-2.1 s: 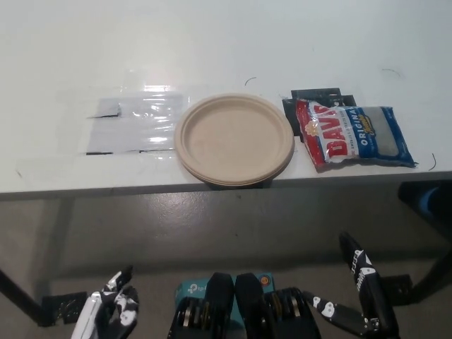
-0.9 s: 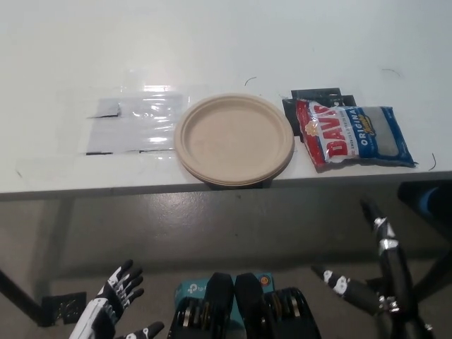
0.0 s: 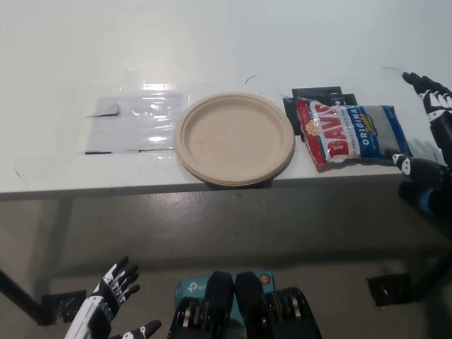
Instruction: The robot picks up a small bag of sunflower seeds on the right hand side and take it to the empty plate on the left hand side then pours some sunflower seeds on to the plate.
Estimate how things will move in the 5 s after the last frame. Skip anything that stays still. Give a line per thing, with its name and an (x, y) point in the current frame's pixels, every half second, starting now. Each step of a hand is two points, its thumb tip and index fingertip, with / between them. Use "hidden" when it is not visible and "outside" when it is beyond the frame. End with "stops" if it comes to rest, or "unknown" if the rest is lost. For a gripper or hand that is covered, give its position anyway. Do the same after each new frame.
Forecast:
right robot hand: (386, 152)/(404, 74) (378, 158)/(390, 82) (371, 159)/(380, 85) (368, 153)/(376, 80) (364, 160)/(372, 90) (361, 161)/(368, 93) (359, 161)/(370, 97) (360, 161)/(368, 98) (367, 162)/(370, 89) (371, 173)/(370, 96) (371, 180)/(369, 105)

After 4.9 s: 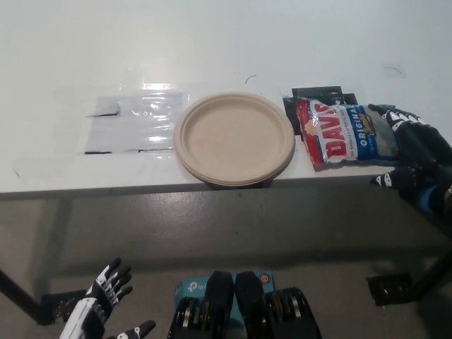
red, white and blue sunflower seed bag: (352, 134) (352, 134) (352, 134) (352, 134) (352, 134) (350, 130) (345, 117) (338, 110) (325, 114) (316, 113) (307, 114)
left robot hand: (154, 323)/(119, 260) (154, 323)/(119, 259) (154, 324)/(119, 260) (154, 325)/(119, 261) (155, 325)/(120, 261) (154, 325)/(120, 261) (153, 326)/(119, 262) (152, 326)/(117, 263) (150, 326)/(115, 263) (149, 328)/(113, 265) (148, 332)/(112, 270)
right robot hand: (371, 181)/(369, 106) (369, 175)/(367, 101) (368, 174)/(366, 100) (367, 170)/(365, 97) (367, 166)/(365, 93) (358, 159)/(363, 95) (344, 138)/(358, 93) (336, 123)/(349, 90) (323, 126)/(337, 95) (313, 121)/(327, 94) (303, 122)/(308, 95)

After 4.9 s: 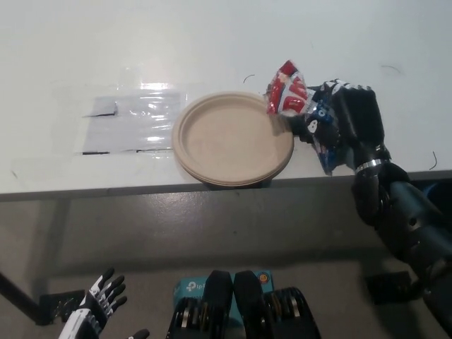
red, white and blue sunflower seed bag: (311, 113) (295, 118) (297, 125) (295, 118) (287, 106) (282, 108) (282, 122) (292, 121) (309, 109) (321, 102) (336, 100)
right robot hand: (308, 119)/(318, 92) (289, 132)/(280, 102) (291, 141)/(276, 114) (296, 131)/(280, 107) (284, 120)/(268, 98) (272, 124)/(258, 107) (269, 146)/(256, 132) (279, 142)/(265, 125) (303, 123)/(291, 98) (320, 110)/(310, 85) (334, 107)/(326, 84)

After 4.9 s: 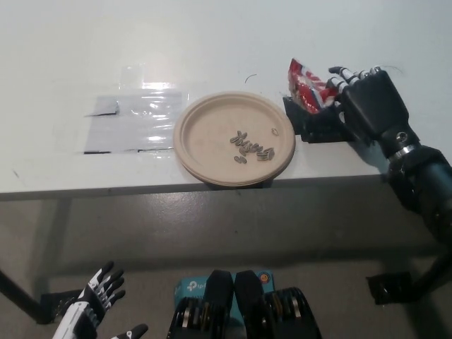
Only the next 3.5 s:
red, white and blue sunflower seed bag: (336, 99) (337, 106) (338, 111) (338, 111) (331, 110) (331, 110) stops
right robot hand: (336, 104)/(328, 83) (318, 125)/(309, 92) (301, 151)/(291, 103) (290, 189)/(279, 120) (276, 284)/(281, 215) (276, 337)/(297, 267) (282, 338)/(305, 262) (280, 338)/(302, 263)

